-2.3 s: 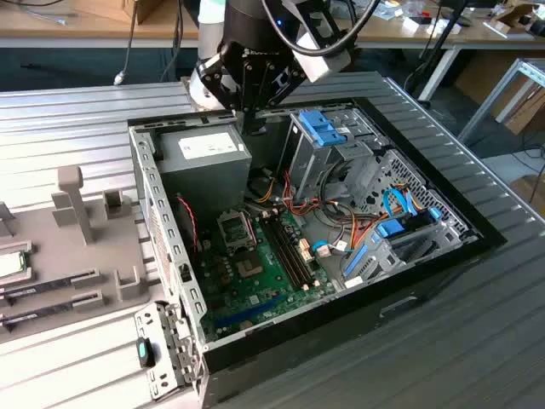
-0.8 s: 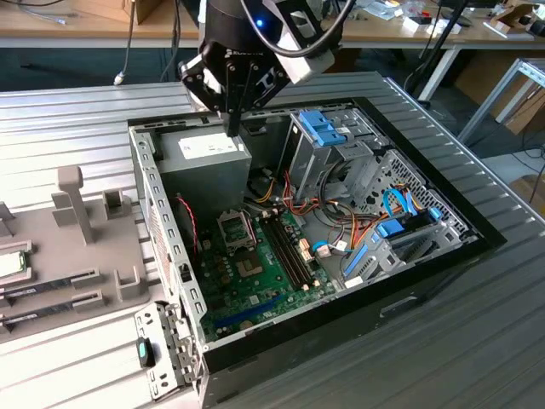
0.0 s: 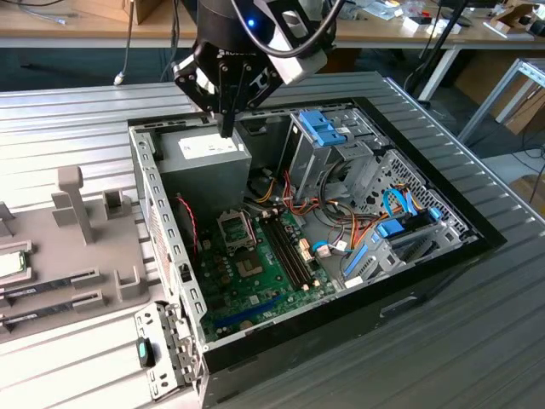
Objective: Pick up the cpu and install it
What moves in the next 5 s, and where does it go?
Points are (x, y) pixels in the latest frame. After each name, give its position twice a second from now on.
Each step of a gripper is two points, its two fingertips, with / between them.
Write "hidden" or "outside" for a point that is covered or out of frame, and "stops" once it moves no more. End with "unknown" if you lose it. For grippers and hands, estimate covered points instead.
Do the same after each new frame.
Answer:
gripper: (225, 131)/(224, 131) (221, 132)/(221, 132) (218, 132)/(218, 132) (216, 132)/(215, 132) (213, 133)/(213, 133) (210, 133)/(209, 133) (206, 133)/(206, 133) (203, 134)/(203, 134) (200, 134)/(200, 134) (195, 135)/(195, 135) (192, 135)/(191, 135)

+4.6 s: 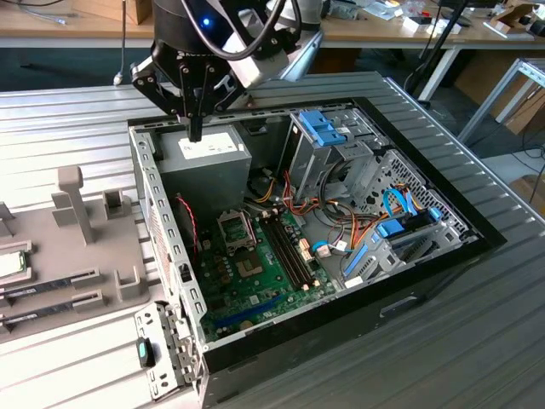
gripper: (195, 135)/(194, 135) (191, 135)/(190, 136) (187, 136)/(186, 136) (181, 137)/(180, 137) (177, 137)/(176, 137) (172, 138)/(171, 138) (167, 139)/(166, 139) (163, 139)/(163, 139) (158, 140)/(157, 140) (154, 140)/(153, 140) (150, 141)/(149, 141)

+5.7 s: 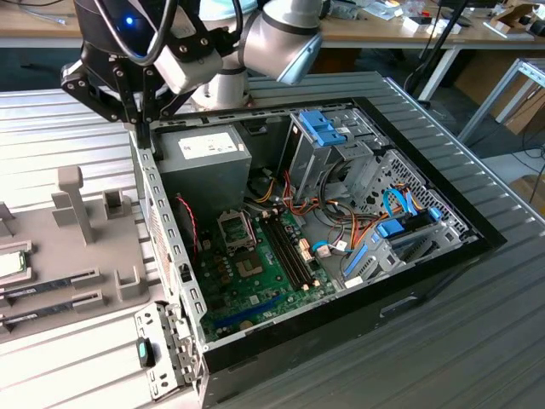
gripper: (144, 141)/(144, 142) (140, 142)/(139, 142) (135, 143)/(135, 143) (130, 143)/(129, 143) (125, 144)/(124, 144) (121, 145)/(120, 145) (116, 145)/(115, 145) (111, 146)/(111, 146) (104, 147)/(103, 147) (98, 147)/(97, 148) (91, 148)/(91, 149)

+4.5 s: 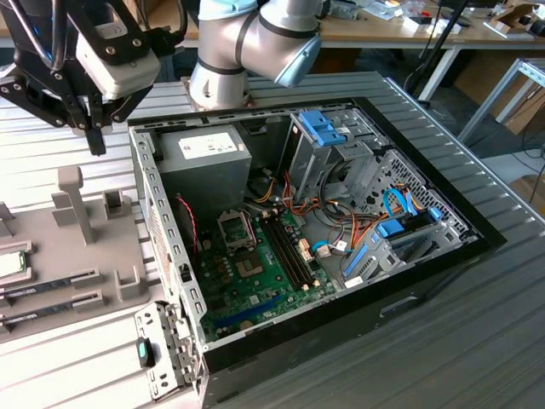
gripper: (98, 147)/(97, 148) (91, 148)/(91, 149) (85, 149)/(84, 149) (79, 150)/(78, 150) (73, 151)/(73, 151) (68, 152)/(67, 152) (62, 152)/(61, 152) (57, 153)/(56, 153) (50, 154)/(49, 154) (44, 155)/(44, 155) (37, 156)/(37, 156)

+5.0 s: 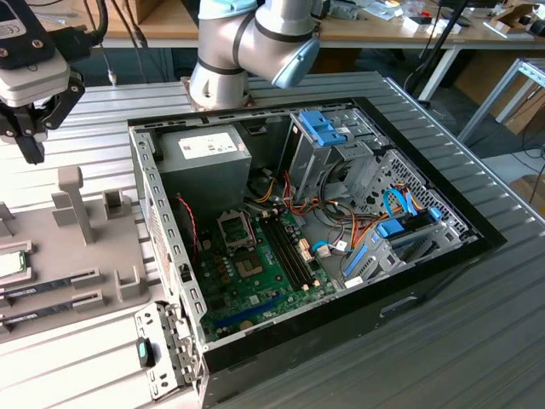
gripper: (37, 156)/(37, 156) (29, 157)/(28, 157) (21, 158)/(20, 158) (12, 159)/(11, 159) (6, 160)/(5, 160) (1, 161)/(1, 161) outside outside outside outside outside

